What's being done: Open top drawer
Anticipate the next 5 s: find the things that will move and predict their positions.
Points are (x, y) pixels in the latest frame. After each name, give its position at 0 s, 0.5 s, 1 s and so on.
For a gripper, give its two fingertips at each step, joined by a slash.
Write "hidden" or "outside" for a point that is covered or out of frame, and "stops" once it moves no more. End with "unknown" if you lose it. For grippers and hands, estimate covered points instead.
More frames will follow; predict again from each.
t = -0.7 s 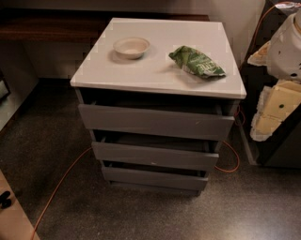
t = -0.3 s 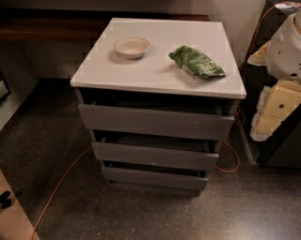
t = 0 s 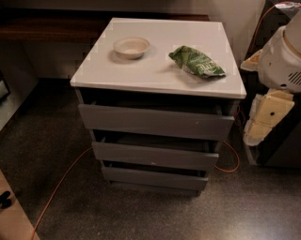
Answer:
robot gripper: (241, 67)/(249, 143) (227, 80)/(233, 152) (213, 91)/(217, 158) (199, 100)/(201, 163) (191, 104)/(193, 162) (186, 104)/(187, 157) (178, 105)/(182, 152) (172, 107)/(176, 150) (171, 110)/(173, 143) (171, 116)/(172, 136) (172, 123)/(171, 133)

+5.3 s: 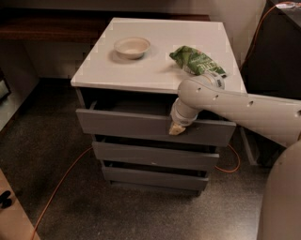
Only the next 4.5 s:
gray drawer: (156, 120) (155, 125) (155, 127) (154, 129) (153, 131) (153, 133) (153, 134) (153, 134) (153, 136) (151, 138)
robot gripper: (172, 123)/(171, 133) (171, 128)/(170, 139) (171, 131)/(171, 143) (171, 135)/(170, 147) (171, 139)/(170, 152) (171, 141)/(170, 155) (172, 142)/(170, 156) (173, 144)/(171, 158) (173, 146)/(171, 160) (172, 150)/(171, 165)

